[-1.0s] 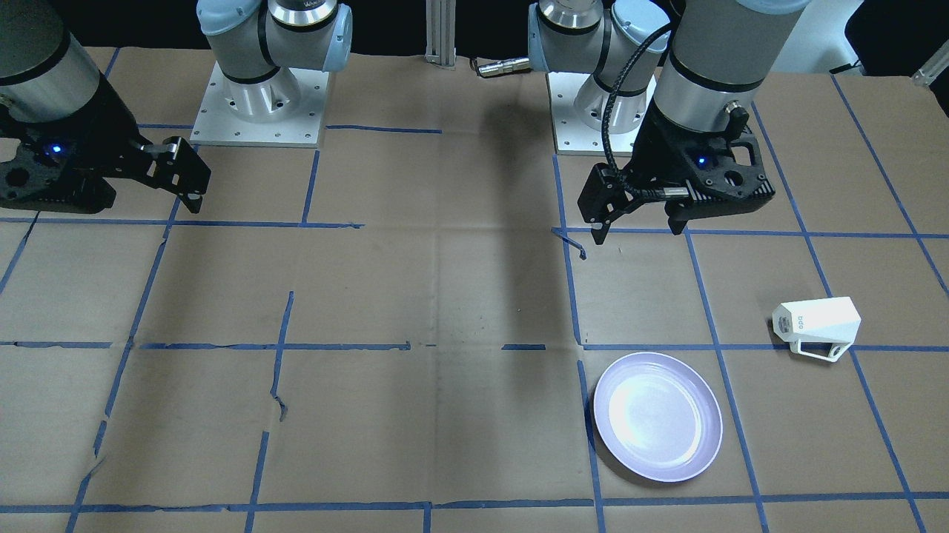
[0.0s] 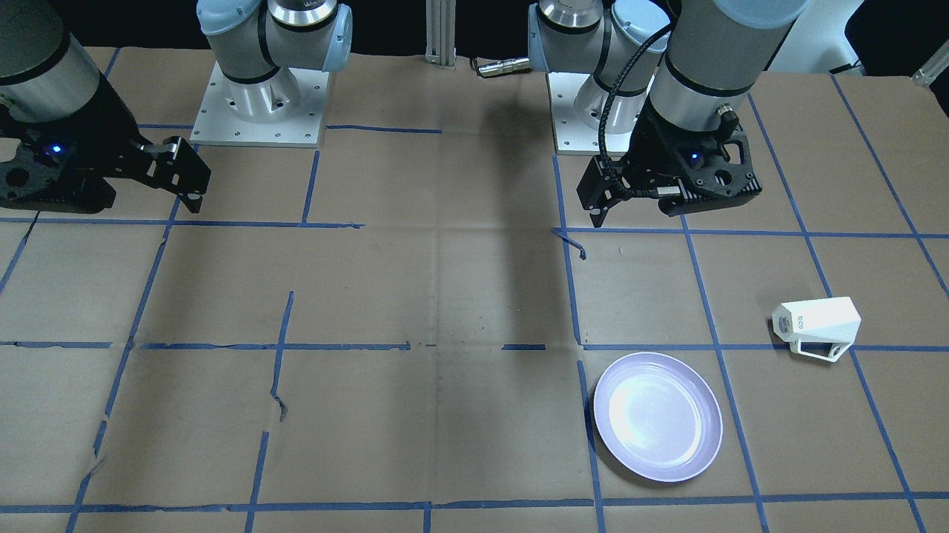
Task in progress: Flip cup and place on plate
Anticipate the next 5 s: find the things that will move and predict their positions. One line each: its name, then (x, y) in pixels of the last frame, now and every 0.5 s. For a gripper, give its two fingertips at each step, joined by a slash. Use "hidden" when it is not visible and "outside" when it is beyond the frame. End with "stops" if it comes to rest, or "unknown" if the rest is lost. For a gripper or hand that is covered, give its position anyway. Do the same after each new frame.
robot's left gripper: (665, 214)/(598, 224) (747, 223)/(680, 231) (914, 227)/(847, 228) outside outside/(938, 241) (930, 282)/(918, 267) (881, 305)/(885, 286) (850, 313)/(857, 289) (837, 317)/(844, 291) (832, 319)/(837, 304) (837, 311)/(838, 310)

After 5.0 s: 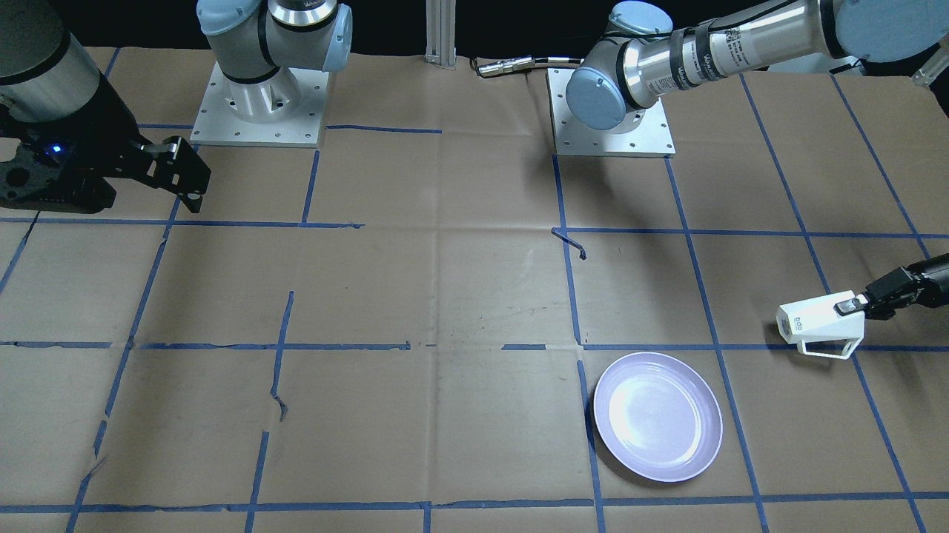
white faceted cup with handle: (821, 321) (854, 288) (849, 298) (841, 308) (791, 336) (736, 365) (680, 394) (668, 399) stops
robot's left gripper: (837, 311)/(838, 310) (874, 278)/(875, 277) (887, 261)/(887, 260) (837, 317)/(835, 317) (727, 371)/(723, 371) (681, 391)/(678, 392) (652, 398)/(649, 398) (670, 397)/(639, 399) (699, 357)/(632, 359) (663, 291)/(590, 288) (663, 235)/(590, 231)

